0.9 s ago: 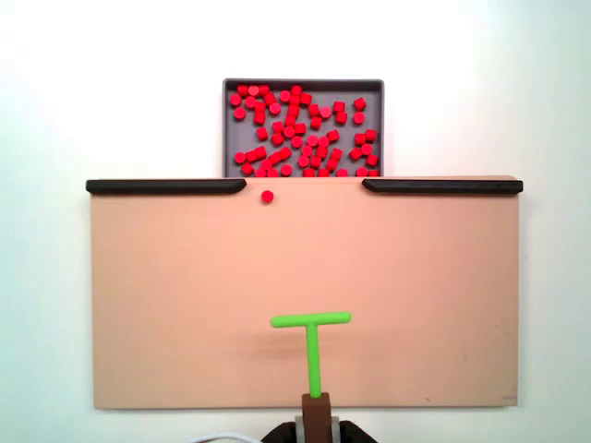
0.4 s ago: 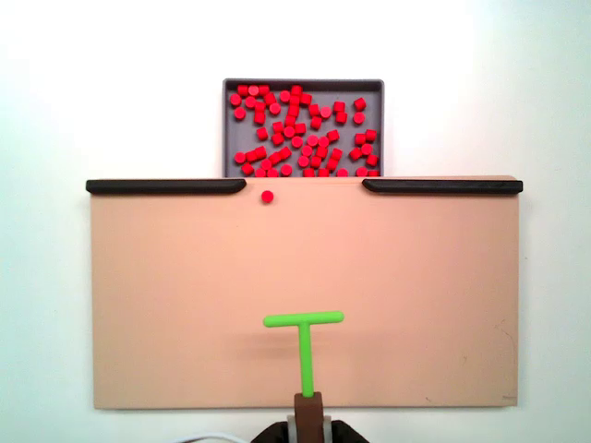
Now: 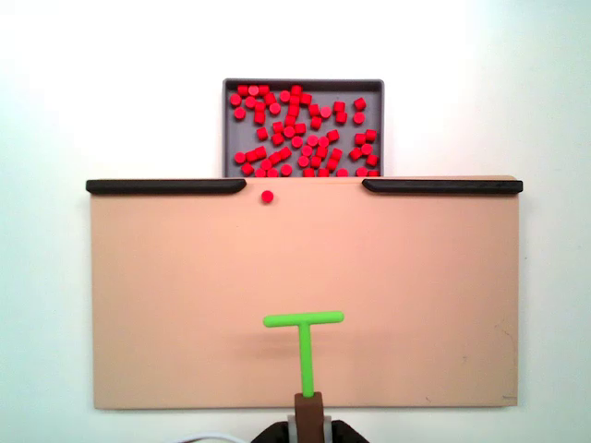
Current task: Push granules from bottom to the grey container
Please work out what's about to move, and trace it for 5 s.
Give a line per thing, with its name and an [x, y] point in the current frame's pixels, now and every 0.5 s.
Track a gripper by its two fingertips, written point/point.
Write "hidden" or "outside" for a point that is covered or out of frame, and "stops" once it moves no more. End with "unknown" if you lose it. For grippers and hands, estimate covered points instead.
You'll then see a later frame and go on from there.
green T-shaped pusher with brown handle: [306, 373] [307, 373] [307, 373] [307, 373] [307, 370] [305, 357] [299, 341] [292, 325] [285, 308] [281, 291] [280, 263]
black robot gripper: [291, 419]/[328, 419] [291, 419]/[328, 419] [291, 419]/[328, 419] [291, 419]/[328, 419] [291, 416]/[328, 416] [288, 399]/[323, 400] [282, 381]/[316, 382] [275, 362]/[308, 363] [269, 343]/[300, 344] [265, 325]/[296, 325] [264, 297]/[295, 298]

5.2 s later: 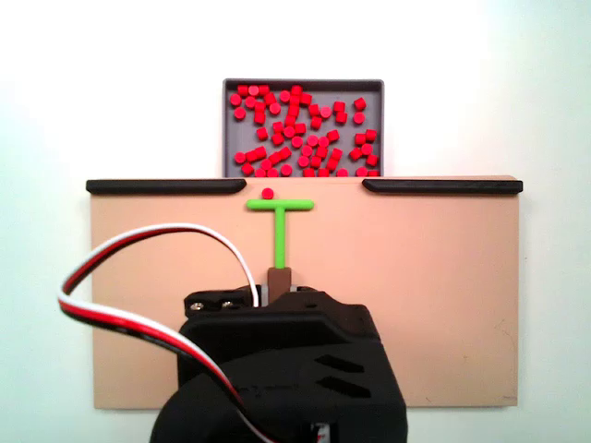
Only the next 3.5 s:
red cylindrical granule: [268, 194] [270, 166] stops
green T-shaped pusher with brown handle: [280, 253] [282, 224] [297, 206] [302, 264] [306, 327] [304, 369] [297, 369] [295, 369]
black robot gripper: [264, 287]/[295, 288] [266, 257]/[297, 258] [280, 242]/[312, 243] [283, 302]/[317, 303] [286, 367]/[321, 369] [283, 411]/[320, 413] [277, 411]/[314, 413] [277, 411]/[313, 412]

